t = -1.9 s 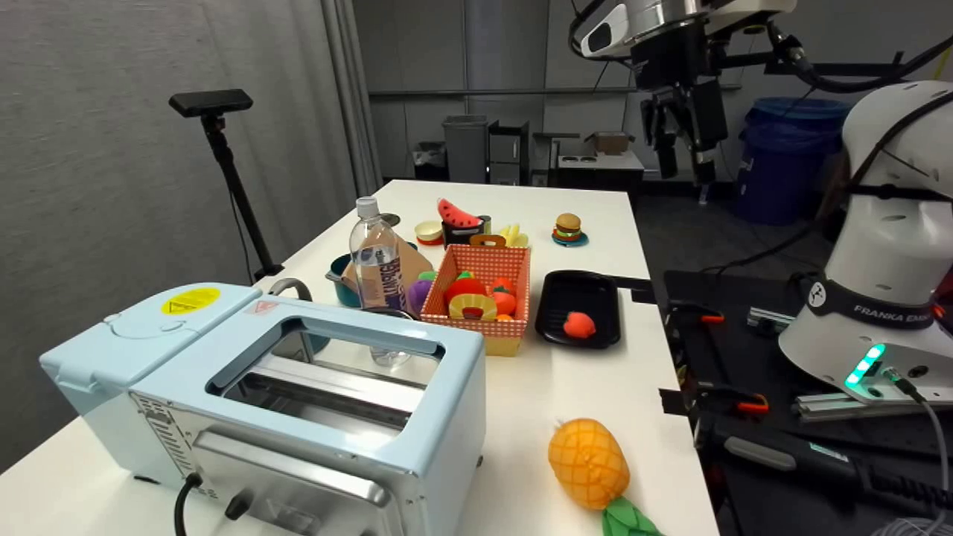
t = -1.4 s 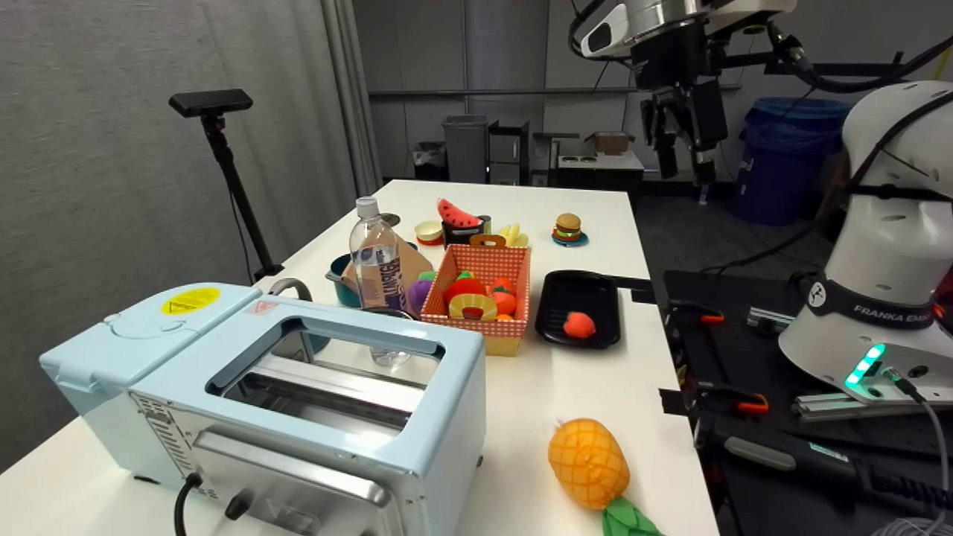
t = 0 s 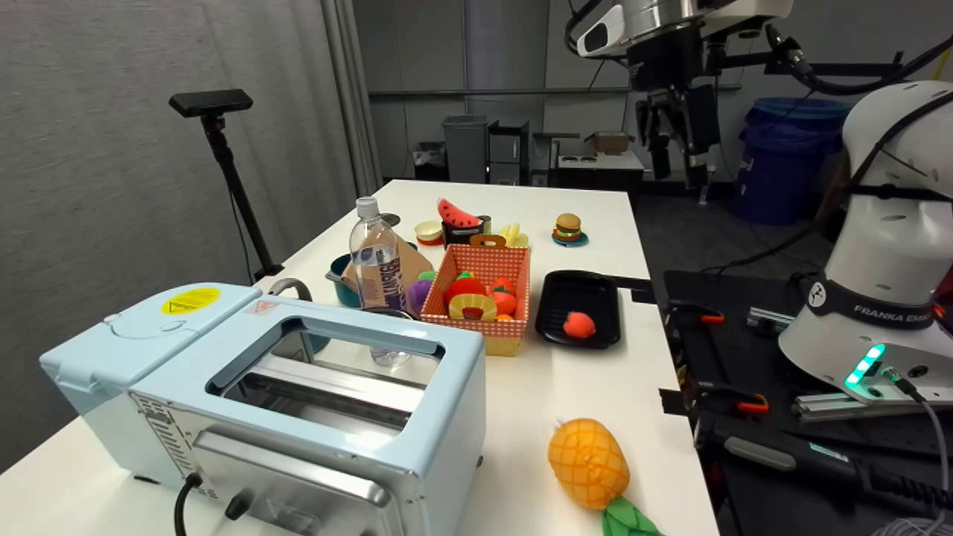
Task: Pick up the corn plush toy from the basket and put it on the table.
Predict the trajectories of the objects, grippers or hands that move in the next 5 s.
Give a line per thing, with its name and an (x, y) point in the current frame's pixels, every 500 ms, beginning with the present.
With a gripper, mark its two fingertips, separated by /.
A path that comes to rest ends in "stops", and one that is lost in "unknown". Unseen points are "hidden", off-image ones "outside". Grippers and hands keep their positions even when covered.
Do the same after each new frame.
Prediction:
gripper: (662, 176)/(695, 186) (632, 172)/(656, 187) (566, 130)/(570, 147) (508, 126)/(496, 142) (533, 140)/(520, 158) (521, 150)/(506, 166) (510, 205)/(497, 228) (492, 221)/(479, 245) (474, 228)/(459, 251) (461, 252)/(448, 278) (457, 264)/(444, 291)

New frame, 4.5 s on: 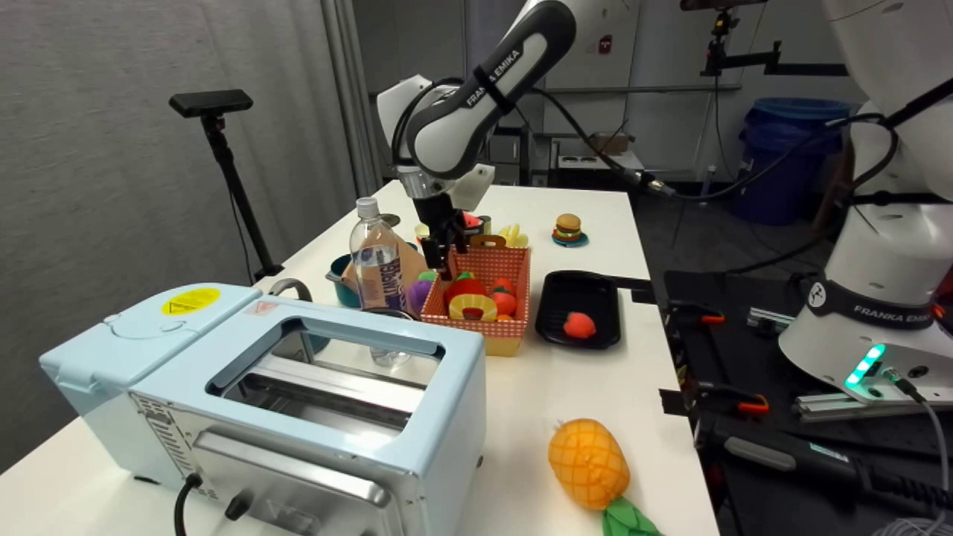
corn plush toy: (465, 280) (465, 280) (465, 280) (468, 278) (469, 276) (471, 267) (458, 250) (450, 224) (483, 215) (528, 259) (523, 351)
gripper: (462, 251)/(449, 276) (456, 263)/(443, 290) (473, 264)/(459, 290) (478, 263)/(465, 286) (475, 269)/(469, 277) (465, 267)/(464, 268) (453, 256)/(451, 257) (442, 213)/(440, 214) (477, 204)/(476, 206) (524, 245)/(523, 248) (536, 241)/(533, 252)

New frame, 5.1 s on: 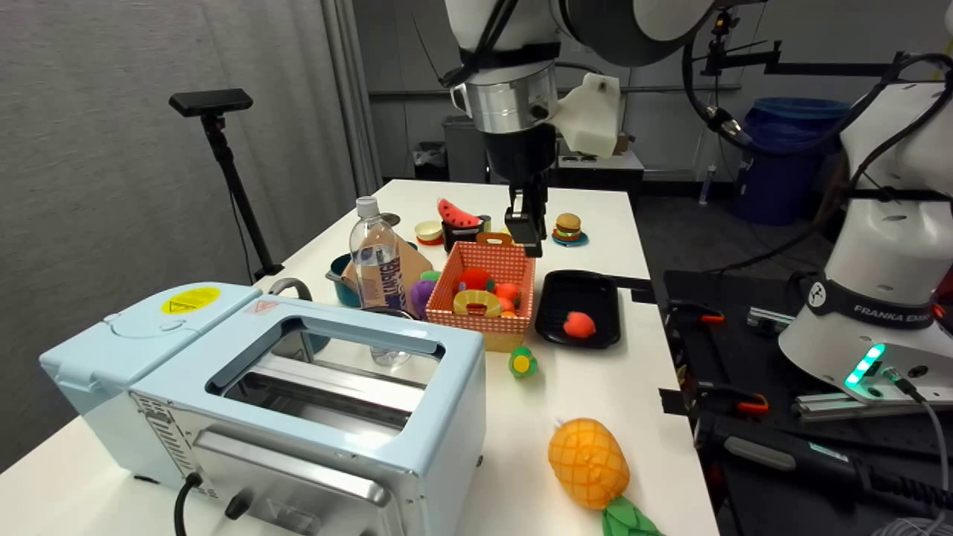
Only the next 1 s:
gripper: (537, 237)/(534, 253) (544, 214)/(534, 252) (547, 211)/(534, 251)

